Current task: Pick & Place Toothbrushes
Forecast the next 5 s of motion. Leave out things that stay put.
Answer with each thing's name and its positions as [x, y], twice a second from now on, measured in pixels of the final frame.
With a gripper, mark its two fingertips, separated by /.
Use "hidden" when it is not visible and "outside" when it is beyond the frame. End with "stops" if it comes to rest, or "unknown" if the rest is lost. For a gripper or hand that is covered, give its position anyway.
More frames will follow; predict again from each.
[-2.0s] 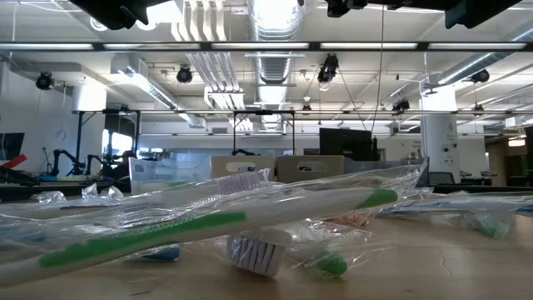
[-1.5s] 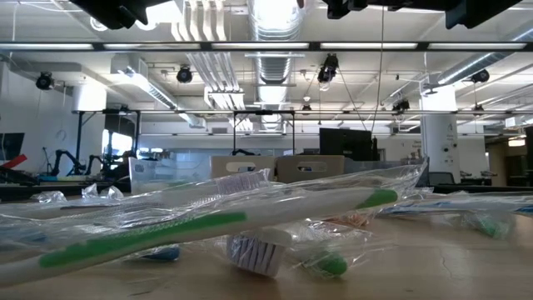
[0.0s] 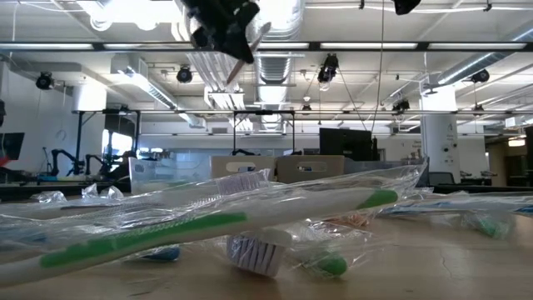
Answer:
wrapped orange and white toothbrush: [248, 53] [248, 92] [249, 111] [246, 124] [241, 141] [240, 152] hidden hidden hidden hidden hidden
robot's left gripper: [248, 63]/[250, 62] [243, 104]/[245, 104] [250, 116]/[251, 116] [247, 132]/[249, 132] [237, 150]/[239, 150] [237, 158]/[239, 158] [236, 165]/[238, 165] [235, 179]/[237, 179] [238, 176]/[243, 176] [233, 157]/[240, 156] [229, 131]/[236, 130]
robot's right gripper: outside outside outside outside/[383, 9] outside/[385, 10] outside/[386, 9] outside/[387, 8] outside/[385, 9] stops

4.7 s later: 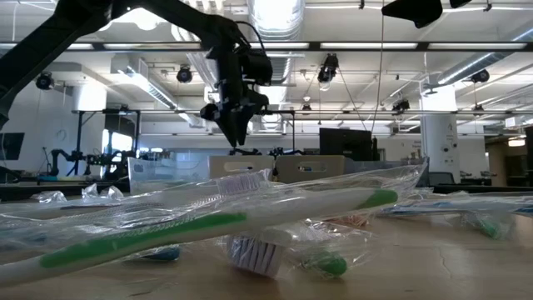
robot's left gripper: [232, 145]/[239, 144] [227, 124]/[234, 122] [217, 90]/[221, 88] [191, 35]/[189, 28] [112, 60]/[98, 55] [91, 137]/[62, 133] [90, 148]/[61, 146] [78, 176]/[54, 176] [81, 188]/[50, 189] [74, 203]/[44, 206] [73, 217]/[44, 221]

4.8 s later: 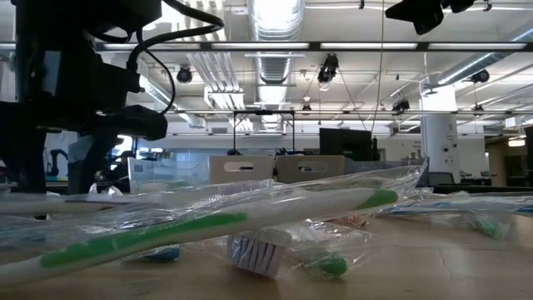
wrapped green and white toothbrush: [68, 215] [68, 210] [67, 206] [78, 172] [92, 131] [146, 82] [260, 20] [309, 3] hidden hidden [308, 5]
robot's left gripper: [74, 215]/[44, 219] [73, 215]/[50, 218] [66, 209]/[61, 210] [57, 136]/[52, 135] [65, 107]/[62, 106] [165, 99]/[161, 101] [273, 16]/[271, 19] outside outside outside outside
robot's right gripper: outside/[387, 15] outside/[387, 17] outside/[385, 18] outside/[384, 22] outside/[384, 21] outside/[385, 21] outside/[382, 3] outside/[362, 6] outside/[329, 11] outside/[307, 14] outside/[311, 5]

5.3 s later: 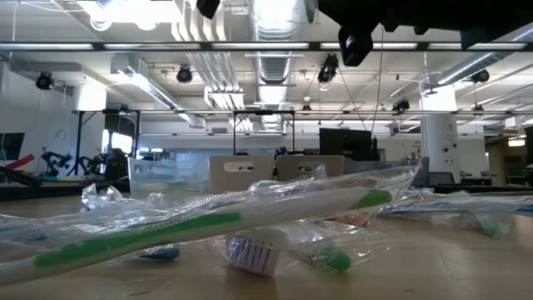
wrapped green and white toothbrush: [308, 5] [311, 3] [308, 7] [309, 12] [320, 18] [327, 13] [331, 10] [330, 10] [330, 9] [333, 6] [334, 6]
robot's left gripper: outside outside outside outside outside [213, 1]/[208, 12] [225, 63]/[222, 64] [226, 55]/[227, 48] outside outside outside
robot's right gripper: outside outside/[305, 8] outside/[286, 10] [286, 3]/[286, 6] [297, 4]/[296, 5] [308, 4]/[307, 6] outside outside [303, 5]/[302, 6] outside outside

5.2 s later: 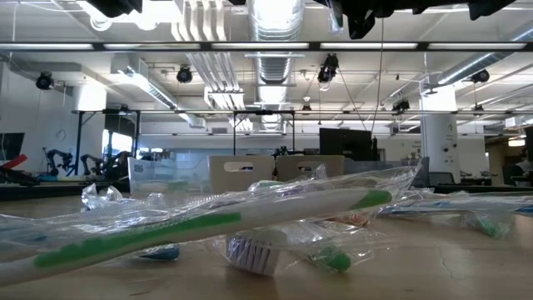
wrapped green and white toothbrush: [334, 6] [335, 4] [334, 4] [334, 5] [333, 6] [326, 12] [312, 26] [297, 40] [271, 52] [229, 60] [187, 68]
robot's left gripper: outside outside outside outside outside outside outside [318, 23]/[319, 21] [281, 43]/[282, 42] [233, 61]/[234, 61] [186, 72]/[186, 72]
robot's right gripper: outside outside outside outside outside outside/[310, 7] [364, 10]/[352, 34] [383, 30]/[368, 57] [384, 26]/[366, 58] [381, 26]/[364, 58] [378, 26]/[363, 53]

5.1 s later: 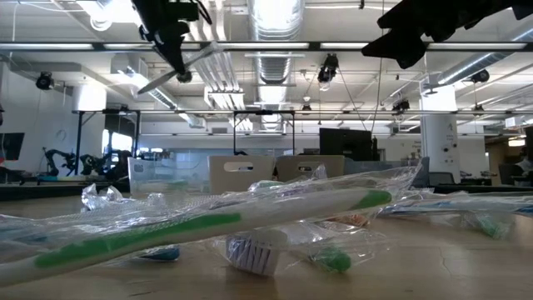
wrapped green and white toothbrush: [178, 70] [172, 88] [170, 105] [172, 116] [181, 125] [180, 137] [178, 145] [177, 160] [177, 176] [176, 179] [176, 182]
robot's left gripper: [181, 73]/[182, 73] [174, 89]/[175, 90] [175, 108]/[176, 108] [178, 117]/[178, 118] [183, 126]/[183, 127] [187, 139]/[187, 139] [180, 144]/[181, 145] [183, 166]/[184, 167] [180, 176]/[181, 177] [183, 180]/[184, 182] [178, 174]/[182, 178]
robot's right gripper: [378, 27]/[363, 53] [377, 29]/[364, 51] [377, 34]/[365, 52] [377, 33]/[365, 53] [379, 31]/[364, 56] [381, 28]/[363, 58] [372, 36]/[361, 60] [372, 40]/[362, 60] stops

